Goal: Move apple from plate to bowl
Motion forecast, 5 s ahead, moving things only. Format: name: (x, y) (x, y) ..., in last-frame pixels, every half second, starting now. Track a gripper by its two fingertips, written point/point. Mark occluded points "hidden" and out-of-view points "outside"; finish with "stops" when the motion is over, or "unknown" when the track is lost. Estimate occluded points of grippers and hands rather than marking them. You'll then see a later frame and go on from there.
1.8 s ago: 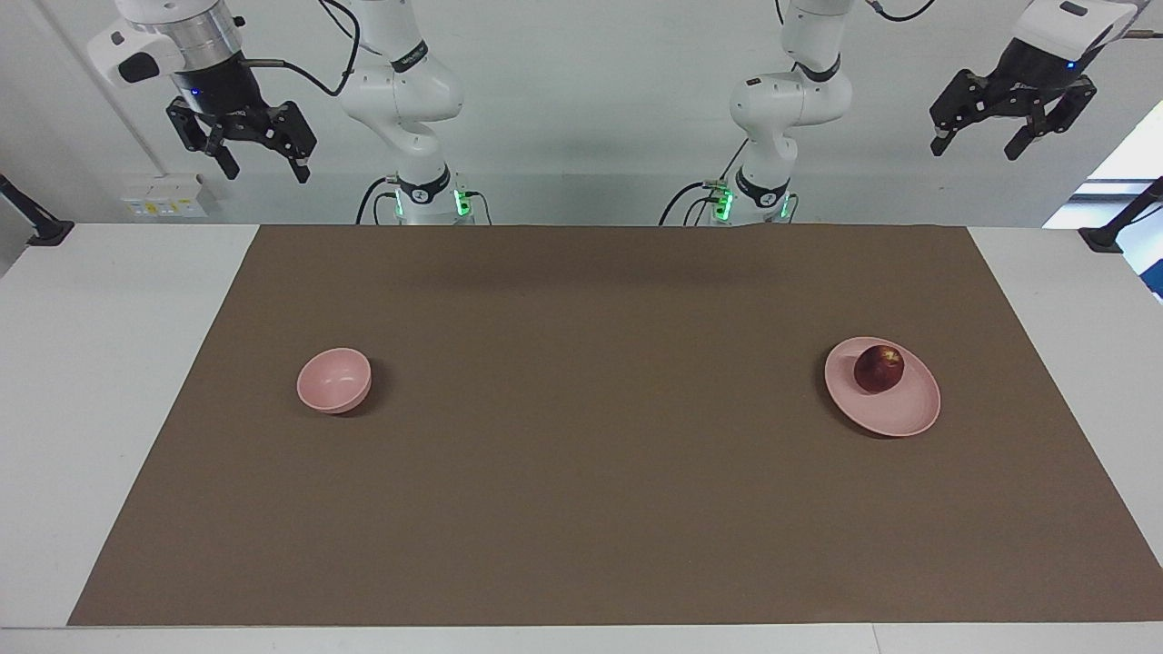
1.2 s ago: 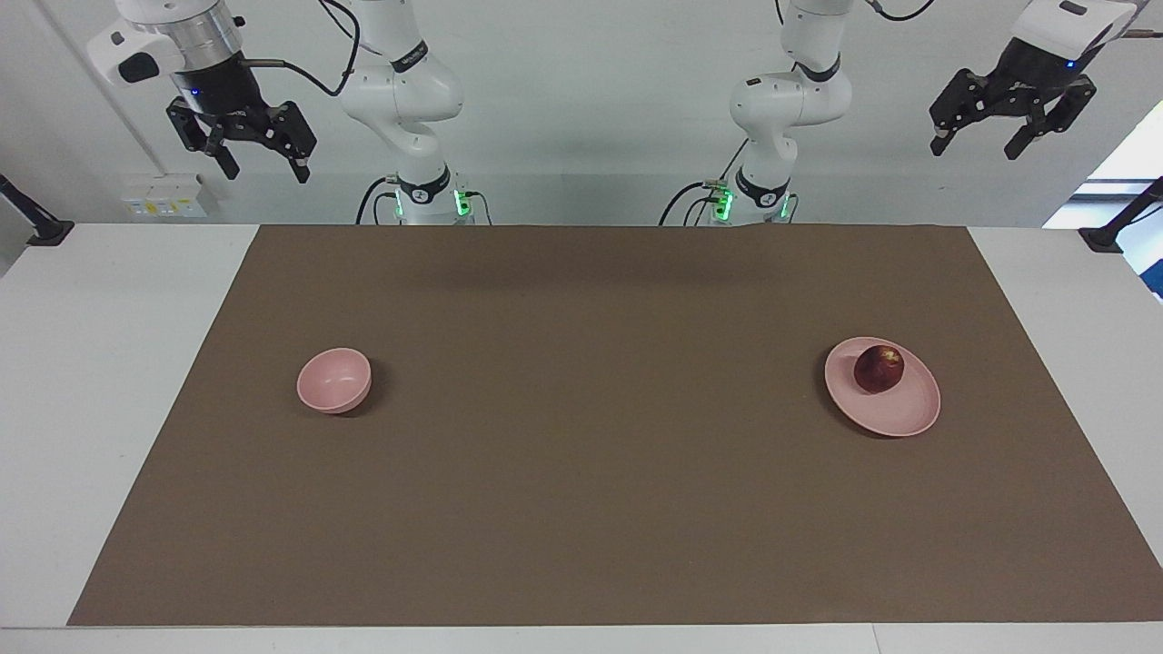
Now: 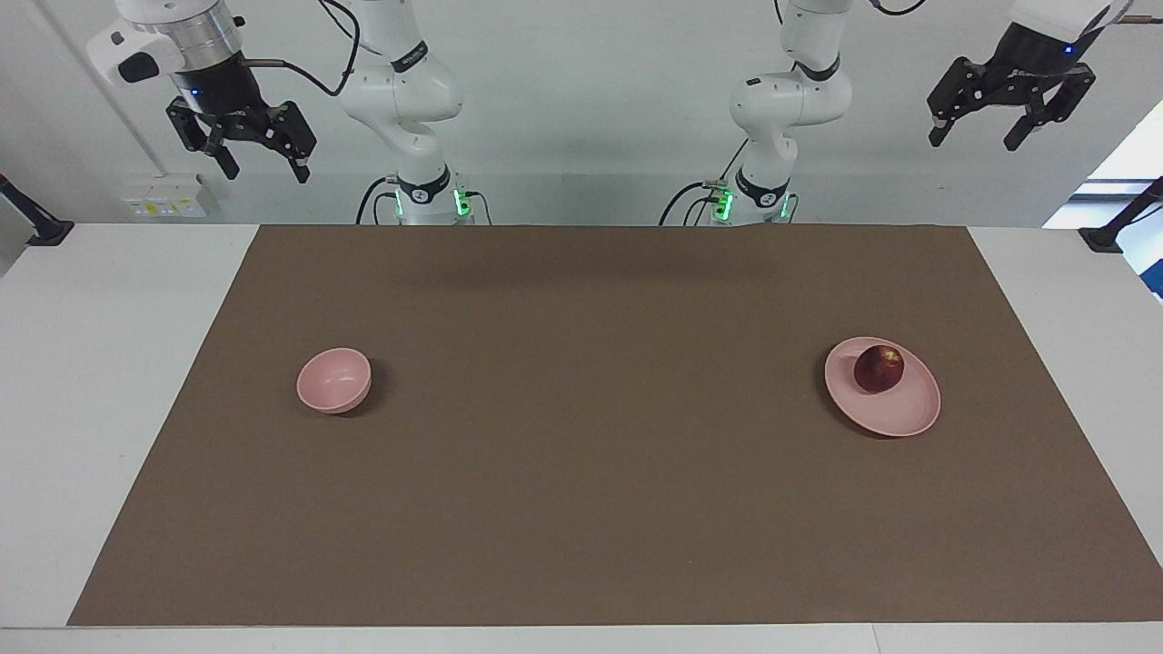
dark red apple: (879, 369) (879, 369) (879, 369) (879, 369) (879, 369) (881, 370) (889, 374) (820, 364) (706, 341) (605, 310) (568, 289)
robot's left gripper: (940, 143)/(1010, 146) (926, 204)/(993, 208) (902, 294)/(962, 299) (877, 335)/(932, 339) (866, 368)/(917, 370) (860, 371)/(905, 373) (869, 376)/(907, 378) (823, 364)/(864, 370) (685, 334)/(720, 347) (583, 298)/(614, 318) (550, 277)/(581, 300)
robot's right gripper: (237, 174)/(302, 178) (237, 174)/(302, 178) (237, 174)/(302, 178) (237, 174)/(302, 178) (237, 174)/(303, 178) (248, 188)/(312, 190) (285, 229)/(341, 233) (358, 243)/(400, 257) (436, 240)/(461, 262) (480, 266)/(500, 294) (513, 279)/(532, 312)

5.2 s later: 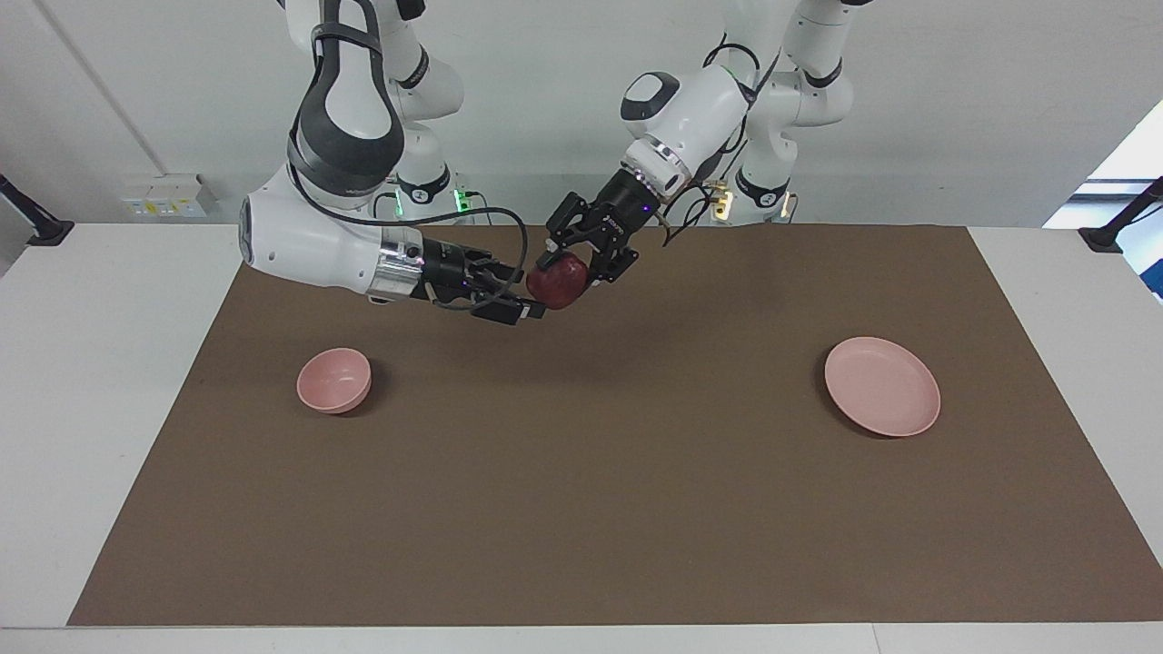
dark red apple: (558, 280) (558, 282) (556, 282) (555, 282) (517, 299) (483, 310) (357, 334) (320, 358) (316, 366) (322, 382) (324, 385)
robot's left gripper: (542, 269)/(572, 293) (539, 271)/(569, 296) (539, 270)/(568, 296) (536, 270)/(566, 296) (535, 263)/(573, 296) (565, 295)/(601, 320) (658, 343)/(691, 361) (717, 349)/(764, 366) (814, 312)/(873, 324) (896, 212)/(967, 219) (926, 161)/(994, 164)
robot's right gripper: (521, 278)/(542, 310) (532, 277)/(553, 308) (538, 280)/(554, 306) (534, 282)/(552, 305) (496, 301)/(516, 320) (437, 318)/(468, 331) (335, 334)/(378, 342) (294, 358)/(341, 362) (292, 368)/(337, 370) (298, 382)/(342, 383) (303, 386)/(347, 388)

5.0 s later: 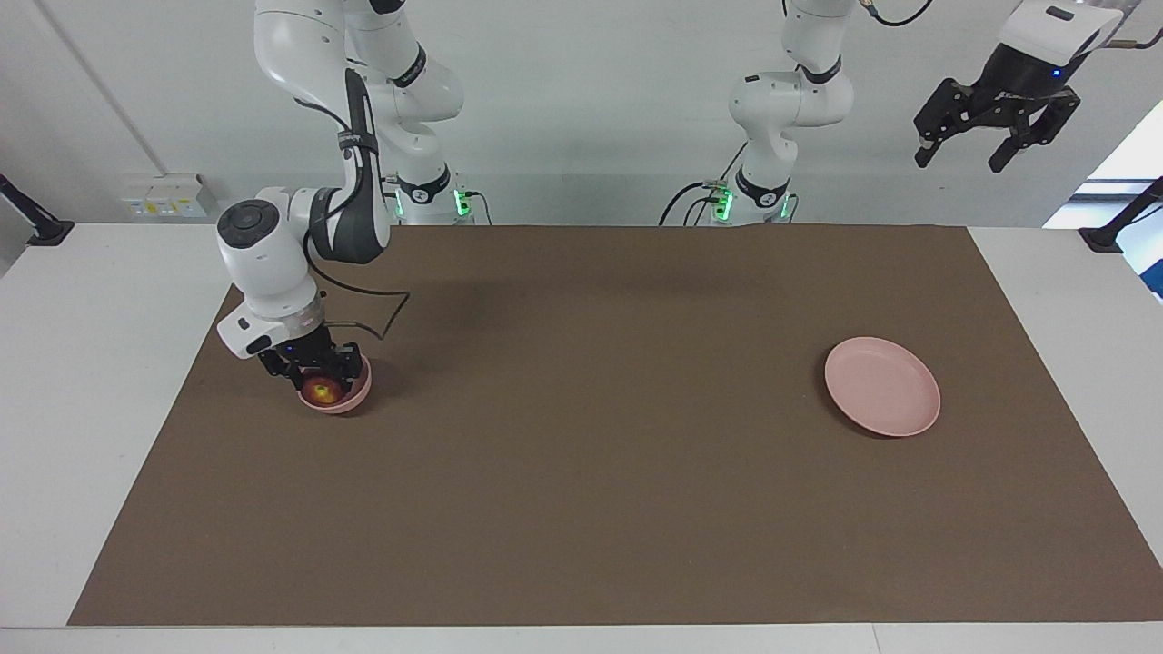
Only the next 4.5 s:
robot's left gripper: (924, 162)/(993, 167) (927, 150)/(995, 153) (930, 152)/(997, 152) (929, 155)/(996, 155) (932, 156)/(998, 154) (935, 149)/(1001, 147) (936, 147)/(1003, 145) (934, 161)/(1000, 160) (935, 179)/(1002, 179) (934, 181)/(1001, 181)
robot's right gripper: (303, 385)/(346, 387) (310, 392)/(353, 394) (311, 395)/(354, 397) (310, 396)/(352, 399) (293, 380)/(347, 383) (287, 381)/(342, 384) (277, 329)/(339, 331) (232, 229)/(301, 233) (218, 187)/(289, 191) (234, 179)/(304, 179)

